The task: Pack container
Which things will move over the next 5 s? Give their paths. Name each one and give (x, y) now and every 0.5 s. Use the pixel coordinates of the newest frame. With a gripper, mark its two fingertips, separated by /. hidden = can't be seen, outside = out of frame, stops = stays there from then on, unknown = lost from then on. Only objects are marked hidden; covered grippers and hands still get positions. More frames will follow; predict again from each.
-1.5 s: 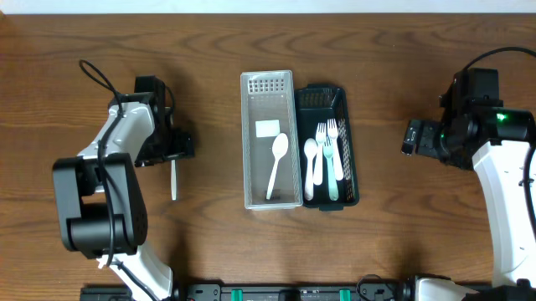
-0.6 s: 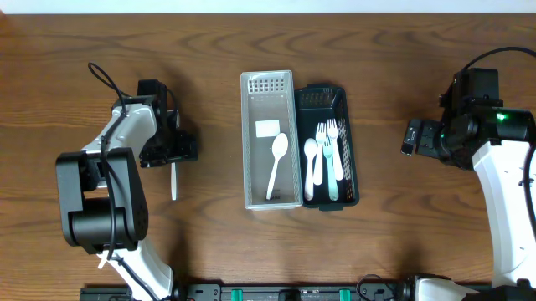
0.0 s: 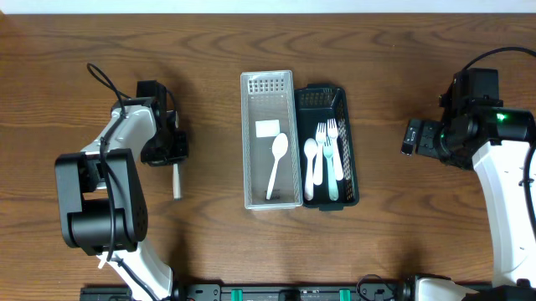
white plastic spoon: (176, 164) (208, 161) (240, 159) (271, 156) (264, 159) stops
robot's left gripper: (173, 162)/(179, 161) (177, 169)/(178, 169) (245, 116)/(246, 117) (274, 146)/(274, 146) (251, 141)/(271, 146) (109, 143)/(138, 136) (67, 169)/(98, 148) (91, 177)/(124, 161) (94, 177)/(127, 165) (102, 182)/(132, 171) (114, 178)/(120, 176)

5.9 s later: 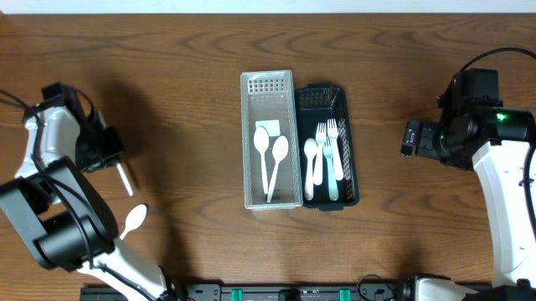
white plastic spoon: (117, 163) (195, 134) (268, 158) (274, 162) (281, 166) stops
robot's left gripper: (117, 162)/(118, 161) (195, 123)/(196, 123) (274, 149)/(275, 149) (272, 159)/(286, 163) (253, 136)/(277, 142) (108, 189)/(124, 138) (124, 246)/(106, 206) (135, 256)/(111, 224) (134, 254)/(111, 226) (126, 248)/(108, 220) (120, 245)/(106, 220)

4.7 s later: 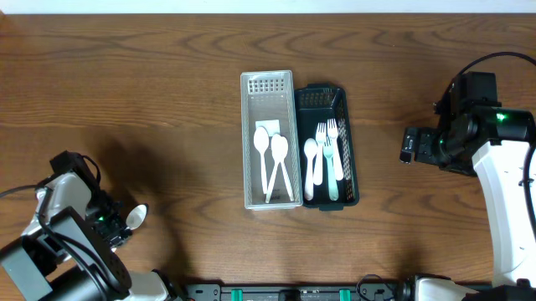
white plastic spoon: (123, 236) (122, 234) (120, 232) (120, 230) (122, 226) (122, 225) (121, 224) (120, 222) (117, 218) (138, 197) (193, 147)
robot's left gripper: (122, 245)/(107, 220) (118, 246)/(106, 220) (113, 239)/(105, 211) (132, 228)/(128, 199) (131, 224)/(128, 200) (130, 223)/(127, 205) (126, 227)/(122, 208) (124, 222)/(122, 215) (122, 218)/(122, 216) (119, 190)/(120, 189) (195, 118)/(196, 118)

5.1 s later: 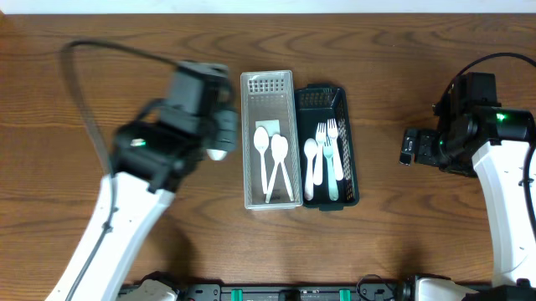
white plastic spoon: (204, 137) (270, 134) (269, 139) (268, 144) (269, 149) stops
robot's left gripper: (219, 116)/(221, 116) (279, 122)/(280, 123) (271, 133)/(272, 133) (263, 134)/(271, 134) (245, 126)/(284, 132) (156, 63)/(201, 52) (111, 76)/(153, 59) (120, 113)/(165, 97) (106, 174)/(153, 155) (104, 187)/(151, 168) (113, 195)/(160, 180)
robot's right gripper: (404, 154)/(448, 164) (404, 154)/(448, 164) (404, 155)/(448, 165) (404, 155)/(448, 165) (404, 148)/(448, 158) (376, 64)/(421, 65) (387, 69)/(433, 67) (392, 125)/(439, 122) (401, 192)/(452, 187) (395, 211)/(443, 205) (395, 216)/(442, 210)

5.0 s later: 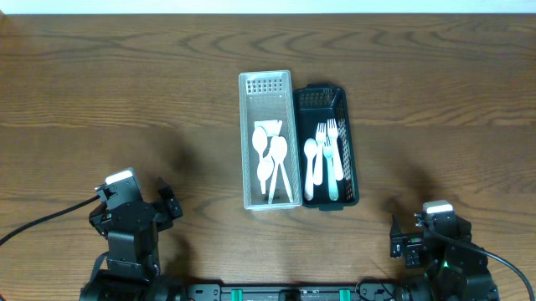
robot's left gripper: (113, 195)/(160, 180) (113, 196)/(160, 180) (114, 196)/(160, 180) (114, 196)/(160, 180) (114, 196)/(160, 180) (114, 196)/(160, 180) (118, 188)/(165, 174) (159, 170)/(203, 176) (163, 168)/(207, 180) stops
robot's right gripper: (395, 216)/(442, 210) (395, 216)/(442, 210) (380, 170)/(427, 163) stops

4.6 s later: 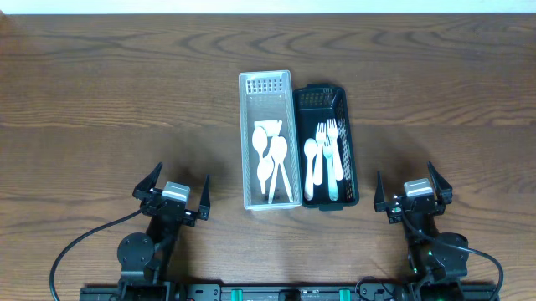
robot's left gripper: (162, 164)/(206, 177) (162, 165)/(207, 176) (162, 165)/(207, 176) (144, 171)/(186, 168) (138, 174)/(178, 165) (152, 171)/(193, 168) (152, 170)/(195, 169) (156, 169)/(200, 171) stops

